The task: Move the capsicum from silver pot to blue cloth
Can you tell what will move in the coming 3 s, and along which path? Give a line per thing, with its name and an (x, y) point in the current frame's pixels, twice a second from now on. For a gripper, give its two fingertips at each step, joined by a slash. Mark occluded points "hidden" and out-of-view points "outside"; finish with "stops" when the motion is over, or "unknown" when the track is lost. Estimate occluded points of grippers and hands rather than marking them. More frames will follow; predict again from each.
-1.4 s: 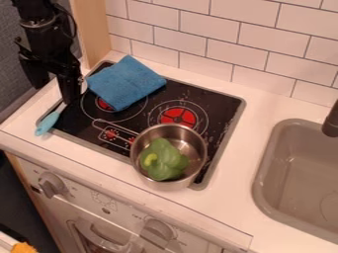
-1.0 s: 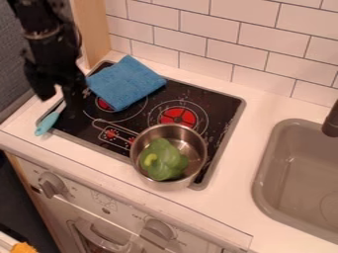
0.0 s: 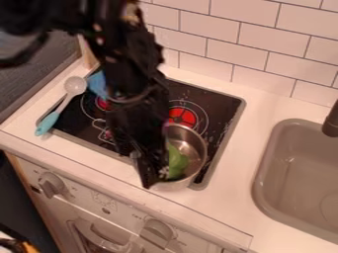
green capsicum: (164, 160) (164, 160) (164, 161) (159, 158) (147, 132) (135, 101) (122, 70)
black robot gripper: (124, 154)/(148, 187) (131, 152)/(156, 182) (141, 154)/(162, 177) (137, 150)/(158, 171) (126, 126)/(148, 144) (114, 97)/(137, 111) (102, 68)/(125, 79)

